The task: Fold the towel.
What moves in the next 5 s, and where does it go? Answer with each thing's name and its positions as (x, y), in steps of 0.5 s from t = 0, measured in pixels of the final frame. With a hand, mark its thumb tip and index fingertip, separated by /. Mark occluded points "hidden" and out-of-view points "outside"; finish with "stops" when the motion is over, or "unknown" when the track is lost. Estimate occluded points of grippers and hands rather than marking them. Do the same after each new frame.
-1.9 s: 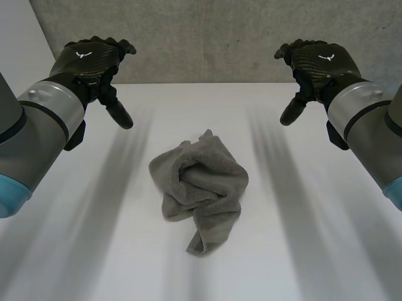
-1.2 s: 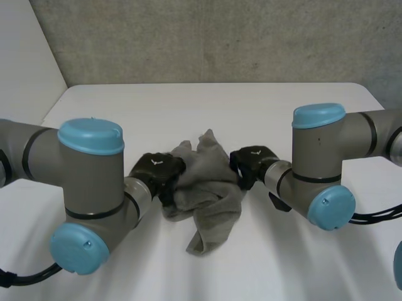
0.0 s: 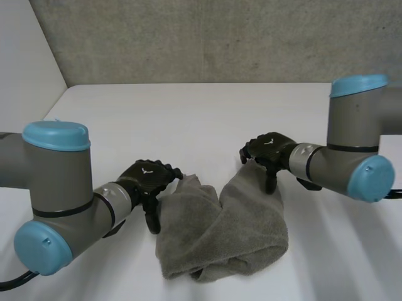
gray towel: (222, 230) (222, 230) (220, 225) (217, 221) (215, 216) (209, 202) (192, 154) (199, 152) (212, 163) stops
left robot hand: (155, 231)/(181, 177) (156, 208)/(170, 188) (155, 204)/(168, 183) (154, 199)/(166, 177) (154, 194)/(165, 171) (151, 184)/(162, 163) (143, 164)/(152, 150) (144, 188)/(155, 167) (128, 206)/(143, 174) (118, 179)/(138, 156) (110, 178)/(127, 160)
right robot hand: (270, 191)/(244, 161) (261, 177)/(245, 168) (262, 179)/(245, 167) (262, 180)/(246, 166) (263, 179)/(247, 164) (271, 165)/(256, 152) (296, 138)/(283, 124) (317, 163)/(303, 146) (334, 184)/(320, 167) (336, 186)/(323, 169) (335, 188)/(321, 171)

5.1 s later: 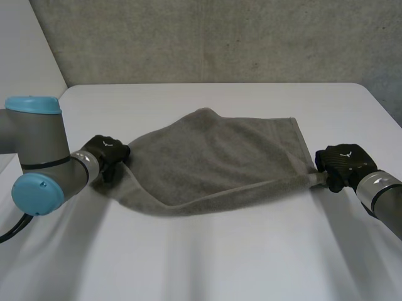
gray towel: (210, 164) (229, 138) (231, 139) (205, 77) (213, 128) (222, 150) (228, 157) (232, 168) (232, 169) (237, 169) (267, 166)
left robot hand: (108, 180)/(124, 162) (85, 102)/(96, 75) (99, 80)/(106, 60) (82, 48)/(88, 29) (106, 121)/(112, 107) (114, 142)/(120, 128) (116, 144)/(122, 128) (128, 156)/(134, 120) (127, 153)/(132, 95) (136, 172)/(142, 111) (135, 174)/(143, 113)
right robot hand: (335, 189)/(321, 171) (380, 105)/(363, 87) (349, 84)/(334, 69) (342, 65)/(332, 43) (341, 134)/(329, 114) (339, 148)/(328, 130) (338, 142)/(328, 126) (332, 149)/(323, 111) (343, 170)/(330, 129) (336, 175)/(326, 157) (284, 122)/(267, 97)

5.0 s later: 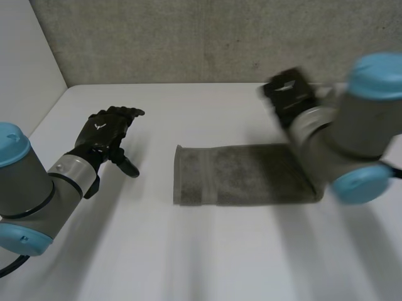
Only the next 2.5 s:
gray towel: (267, 166) (235, 174) (235, 174) (250, 178) (222, 181) (214, 183)
left robot hand: (135, 174)/(143, 113) (152, 174)/(163, 111) (197, 178)/(214, 122) (189, 205)/(205, 148) (158, 175)/(167, 112) (185, 185)/(197, 122)
right robot hand: (284, 122)/(267, 97) (260, 167)/(237, 116) (293, 194)/(275, 169) (315, 195)/(297, 170) (214, 189)/(195, 172) (235, 187)/(217, 141)

